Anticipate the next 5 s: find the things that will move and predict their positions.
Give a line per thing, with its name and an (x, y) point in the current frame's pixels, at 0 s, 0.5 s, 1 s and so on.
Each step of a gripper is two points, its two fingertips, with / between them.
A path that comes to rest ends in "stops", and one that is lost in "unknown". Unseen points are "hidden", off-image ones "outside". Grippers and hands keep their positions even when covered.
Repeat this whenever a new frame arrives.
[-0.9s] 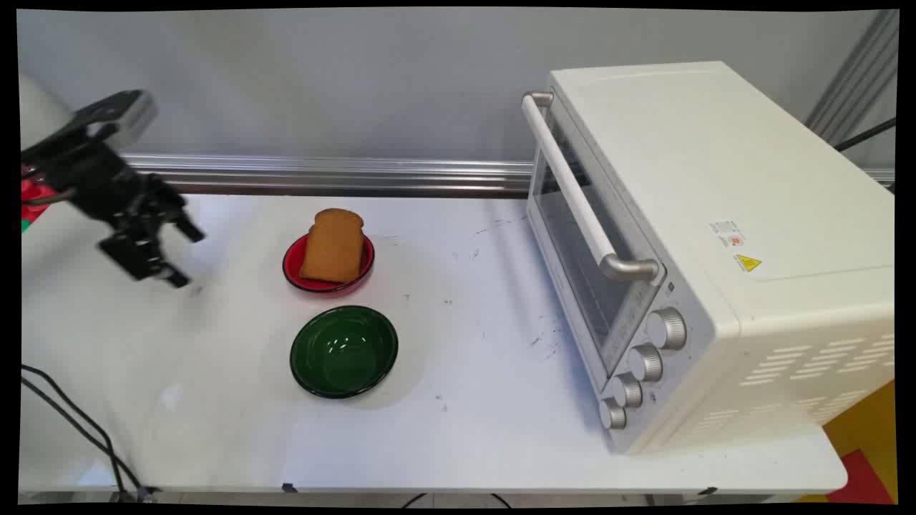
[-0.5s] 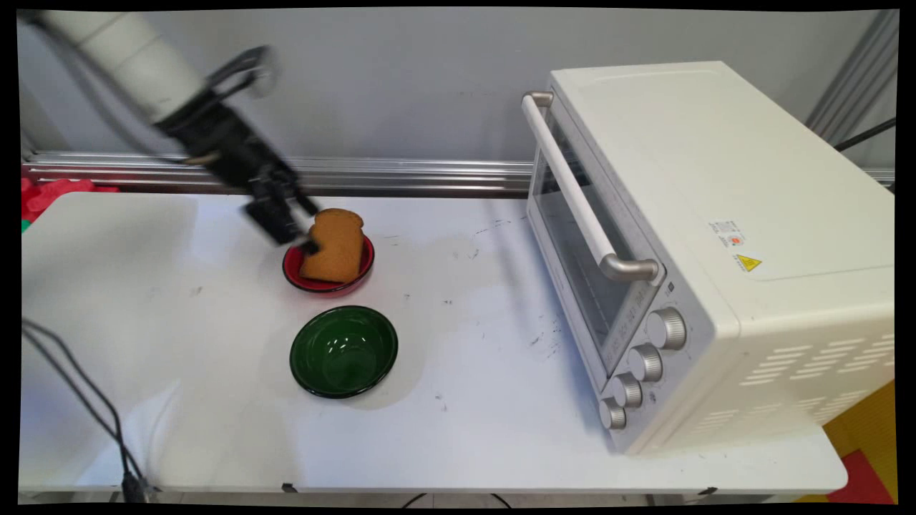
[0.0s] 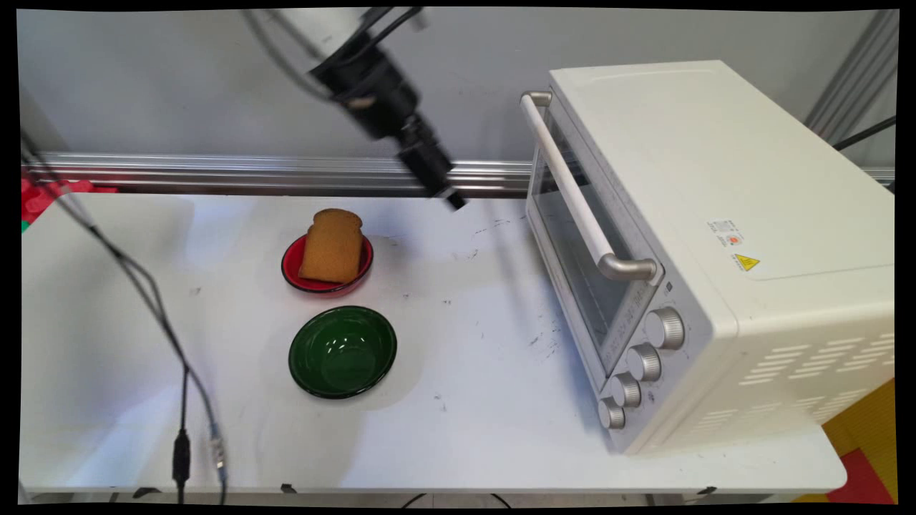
toaster oven glass door with handle: (584, 232) (584, 232) (584, 232) (584, 232) (584, 232) (584, 232) (578, 233) (558, 238) (531, 247) (512, 257) (499, 266)
black robot gripper: (458, 205)/(449, 169) (548, 144)/(532, 114) (562, 139)/(546, 109) (571, 138)/(555, 108) (578, 142)/(562, 112) (584, 160)/(568, 130) (568, 174)/(554, 143) (537, 190)/(526, 159) (497, 215)/(488, 185) (471, 237)/(464, 209) (448, 255)/(442, 227)

